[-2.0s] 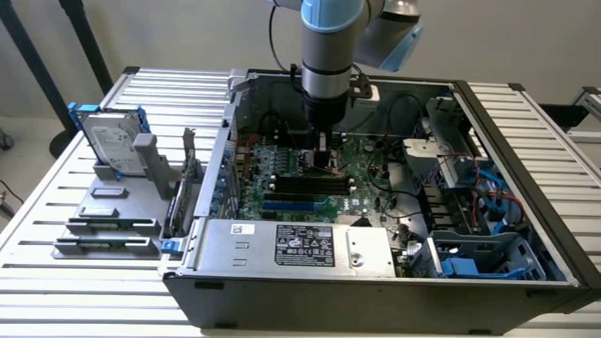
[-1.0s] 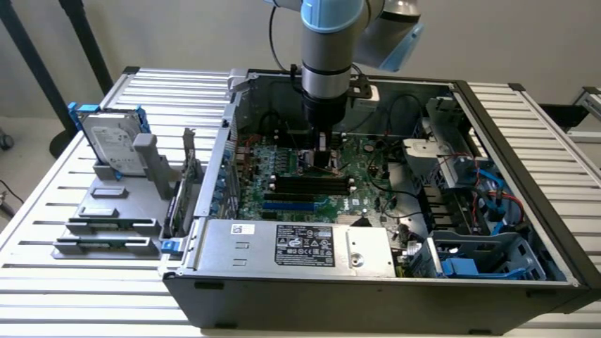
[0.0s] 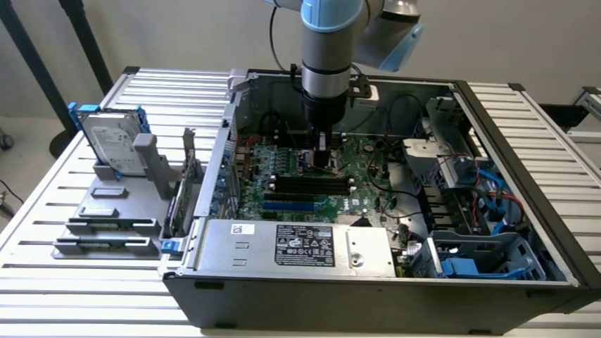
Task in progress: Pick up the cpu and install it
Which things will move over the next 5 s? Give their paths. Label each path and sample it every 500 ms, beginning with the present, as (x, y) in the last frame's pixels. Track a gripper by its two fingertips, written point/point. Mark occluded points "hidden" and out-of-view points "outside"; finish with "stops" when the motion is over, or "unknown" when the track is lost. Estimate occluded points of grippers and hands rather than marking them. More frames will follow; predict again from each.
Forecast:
gripper: (320, 172)/(319, 156) (320, 173)/(319, 157) (320, 173)/(319, 157) (320, 173)/(319, 156) (320, 174)/(319, 155) (320, 173)/(319, 155) (320, 172)/(320, 153) (320, 170)/(320, 151) (319, 168)/(318, 150) (315, 165)/(315, 153) (310, 161)/(310, 157)

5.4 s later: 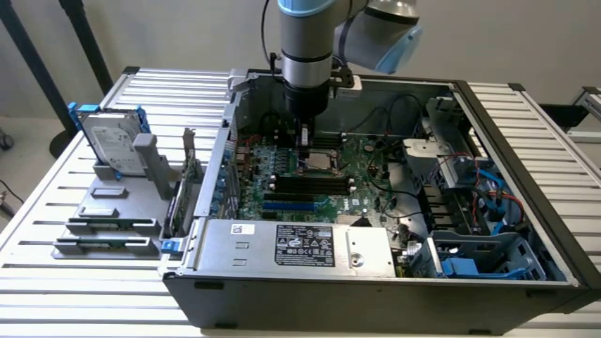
gripper: (305, 159)/(305, 159) (300, 158)/(300, 158) (296, 157)/(296, 157) (296, 157)/(296, 157) (296, 157)/(296, 157) (296, 157)/(296, 157) (302, 156)/(302, 155) (313, 152)/(313, 152) (325, 147)/(325, 147) (337, 143)/(337, 143) (349, 140)/(349, 140)

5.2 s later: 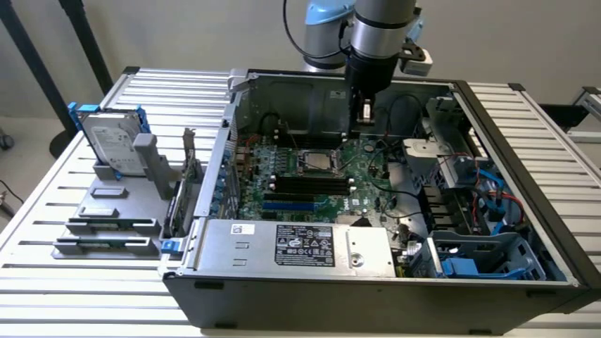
gripper: (354, 139)/(354, 139) (365, 138)/(365, 138) (368, 138)/(368, 138) (368, 138)/(368, 138) (368, 138)/(368, 138) (369, 139)/(369, 139) (368, 143)/(368, 143) (367, 146)/(367, 146) (363, 146)/(363, 146) (360, 146)/(360, 146) (356, 146)/(356, 146)

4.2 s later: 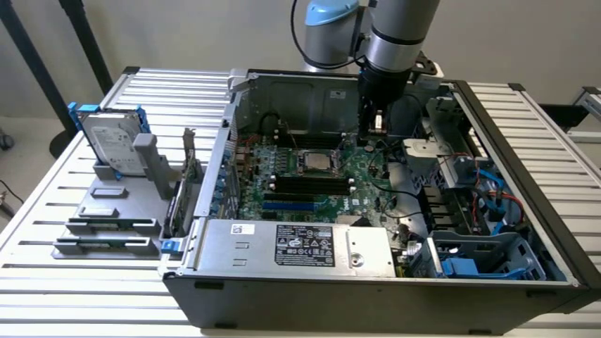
metal CPU socket load plate: (345, 152) (342, 152) (340, 151) (336, 150) (330, 153) (320, 158) stops
gripper: (362, 146)/(362, 146) (359, 146)/(359, 146) (353, 146)/(353, 146) (347, 146)/(347, 146) (339, 146)/(339, 145) (331, 145)/(331, 145) (322, 146)/(322, 146) (314, 147)/(314, 147) (306, 149)/(306, 148) (302, 152)/(302, 151) (302, 155)/(302, 155)

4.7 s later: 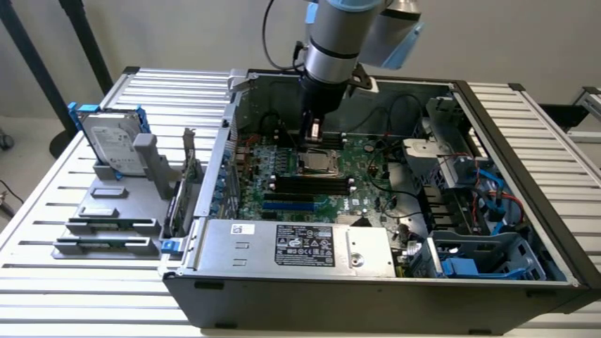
gripper: (302, 153)/(302, 153) (302, 156)/(302, 156) (301, 160)/(301, 159) (301, 163)/(301, 162) (300, 163)/(300, 162) (297, 160)/(297, 160) (291, 158)/(291, 157) (285, 155)/(285, 154) (281, 151)/(281, 151) (279, 149)/(279, 148) (277, 147)/(277, 147)

